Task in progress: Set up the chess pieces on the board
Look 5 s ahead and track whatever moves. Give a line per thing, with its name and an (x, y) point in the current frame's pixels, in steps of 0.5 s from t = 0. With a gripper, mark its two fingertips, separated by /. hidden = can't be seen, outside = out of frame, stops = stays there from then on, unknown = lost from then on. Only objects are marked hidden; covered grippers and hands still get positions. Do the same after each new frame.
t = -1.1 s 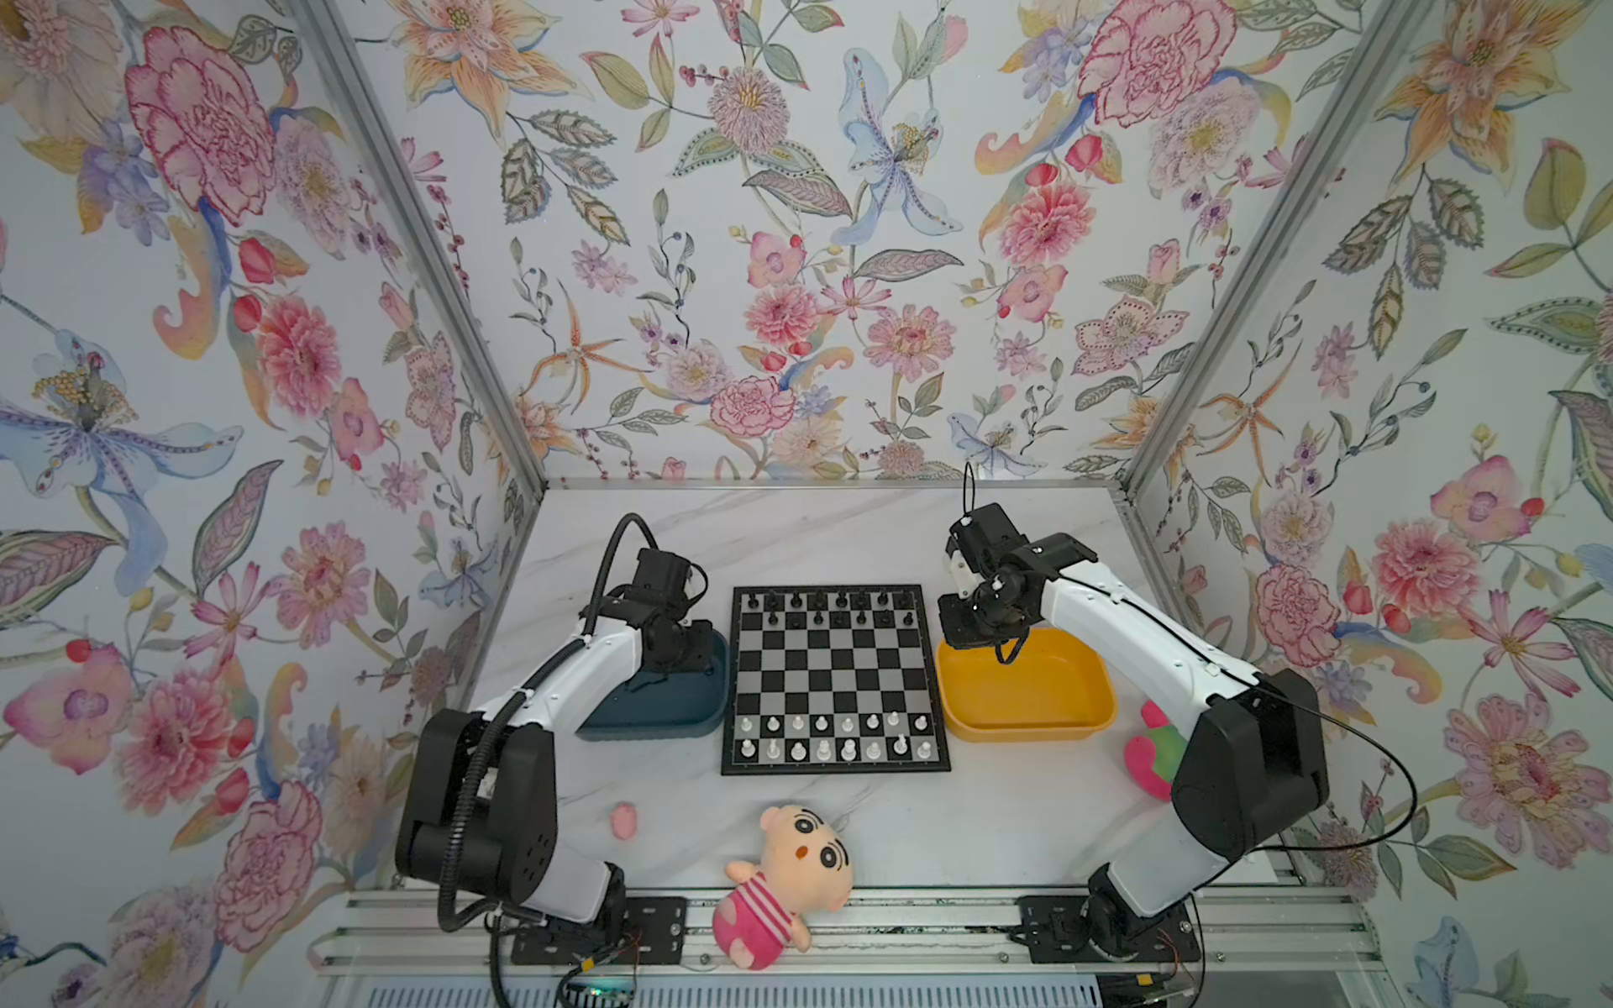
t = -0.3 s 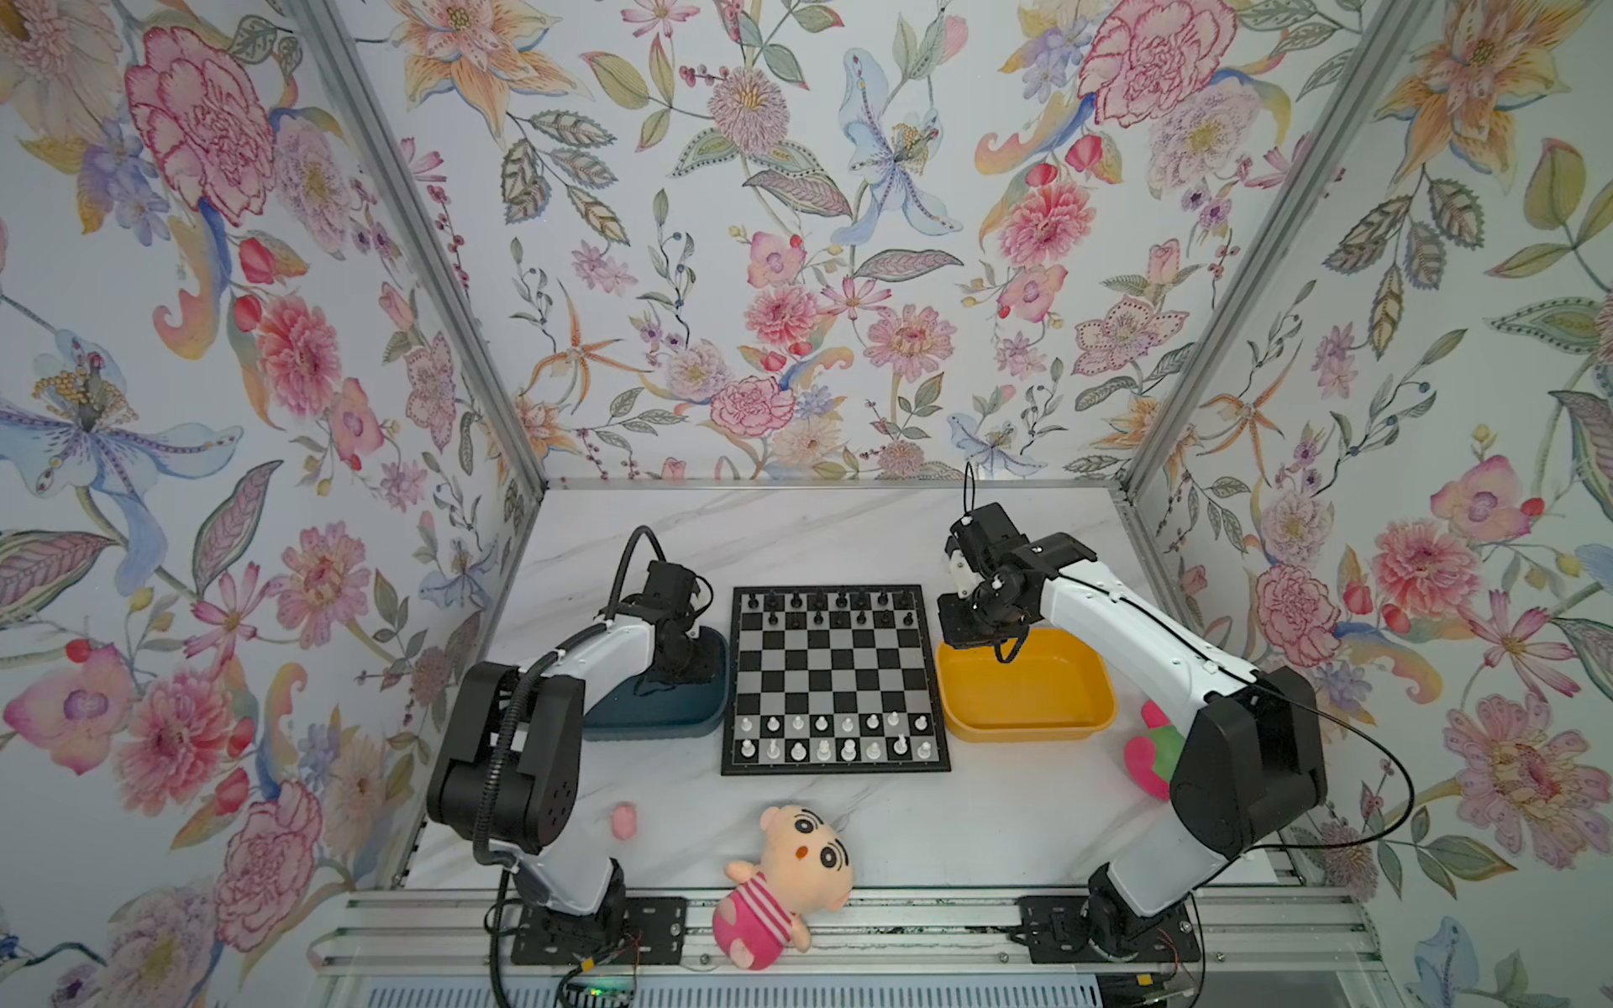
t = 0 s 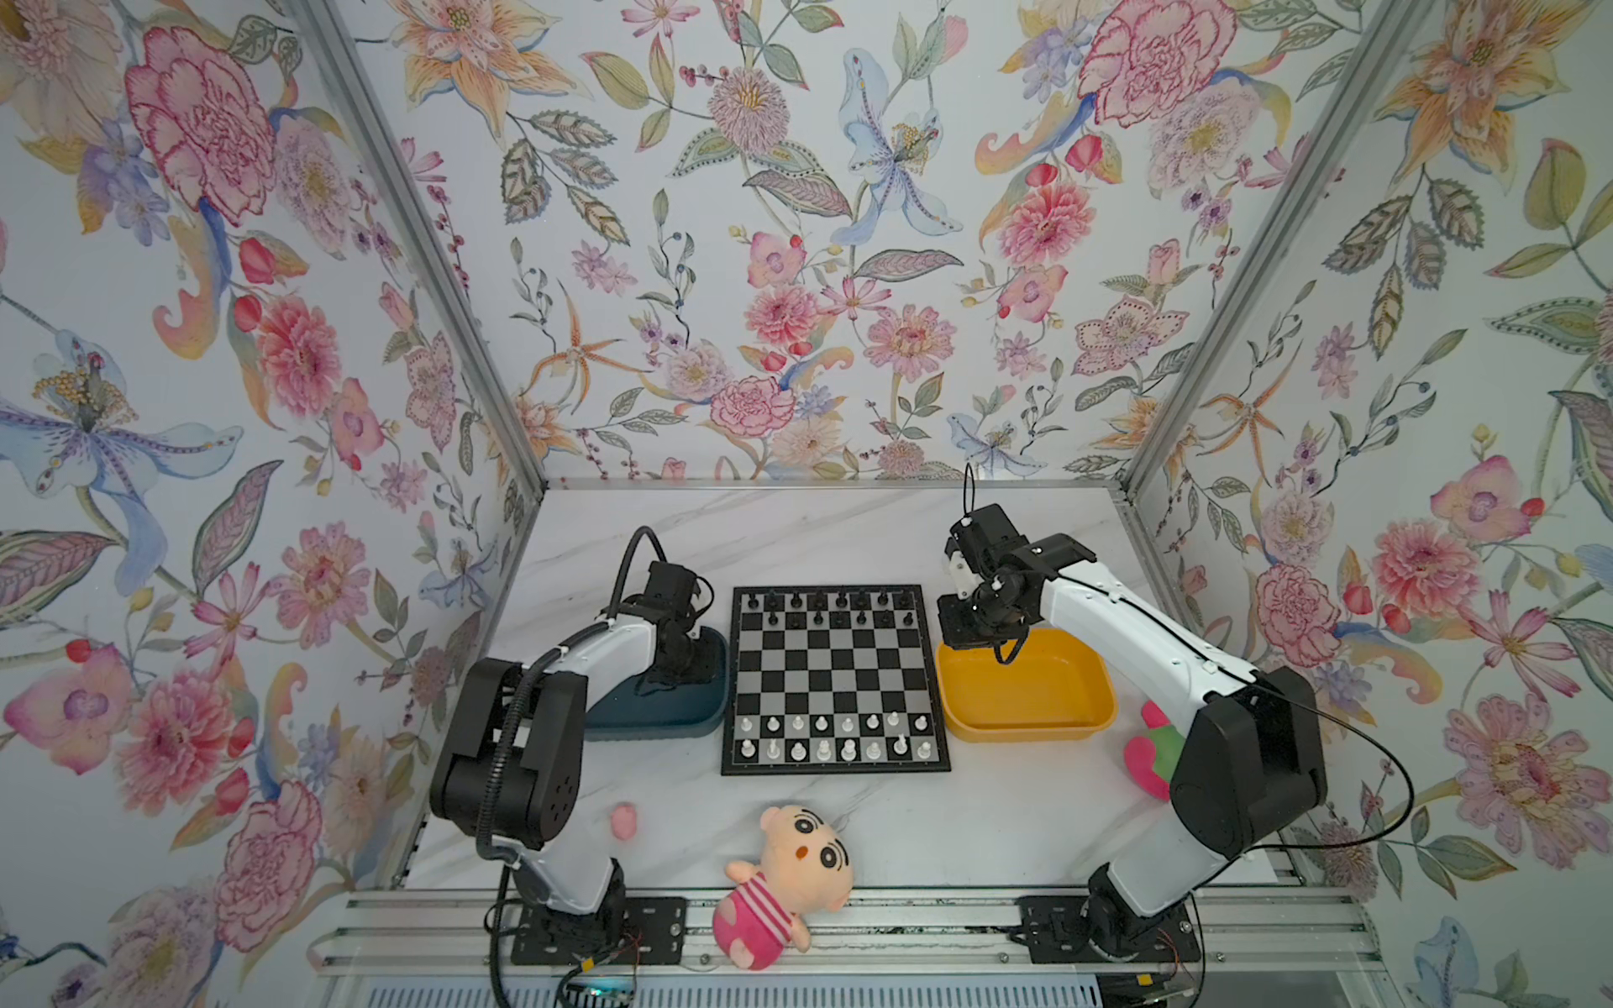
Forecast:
robot's left gripper: (698, 671)/(713, 670) (700, 664)/(713, 663) (702, 665)/(713, 664) (706, 663)/(711, 663) (701, 653)/(706, 652) (715, 594)/(720, 594) (745, 601)/(750, 601) (751, 613)/(756, 613) stops

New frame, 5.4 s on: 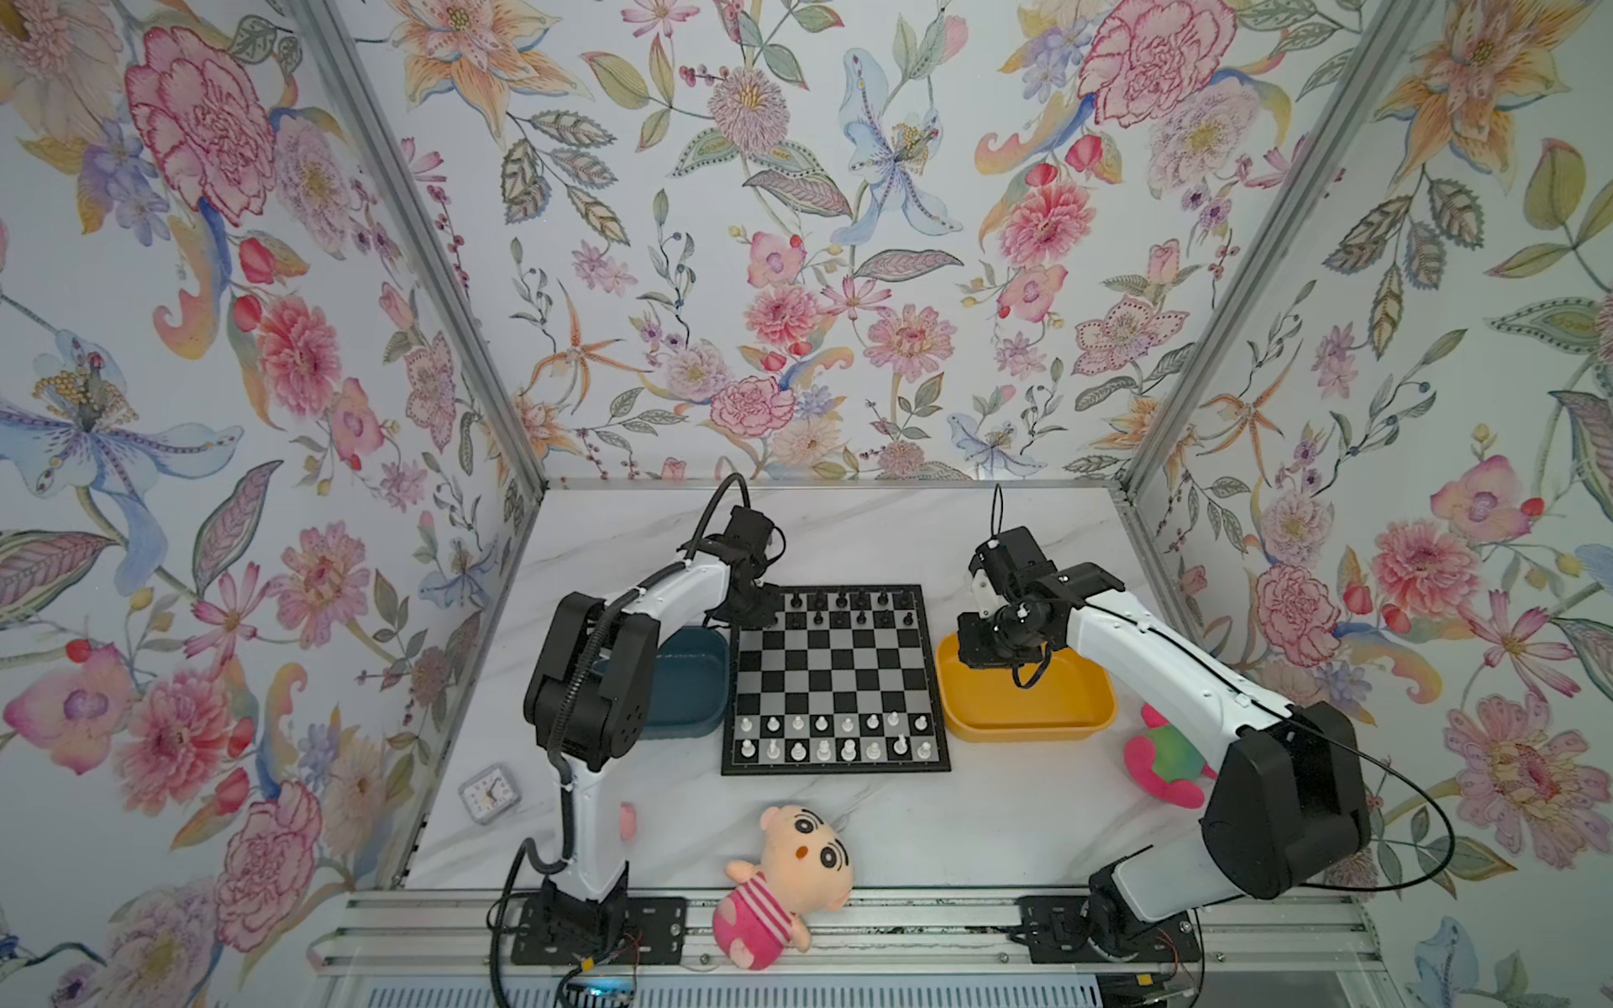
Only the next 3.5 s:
robot's left gripper: (752, 615)/(757, 616) (748, 616)/(759, 618) (750, 601)/(764, 604) (685, 488)/(728, 497) (589, 588)/(666, 586) (554, 645)/(627, 631) (572, 657)/(639, 650) (564, 622)/(632, 610)
robot's right gripper: (961, 656)/(976, 656) (961, 656)/(976, 656) (962, 652)/(978, 652) (1000, 611)/(1026, 611) (1013, 599)/(1080, 594) (1015, 621)/(1080, 614) (1018, 628)/(1080, 624) (1028, 621)/(1090, 621)

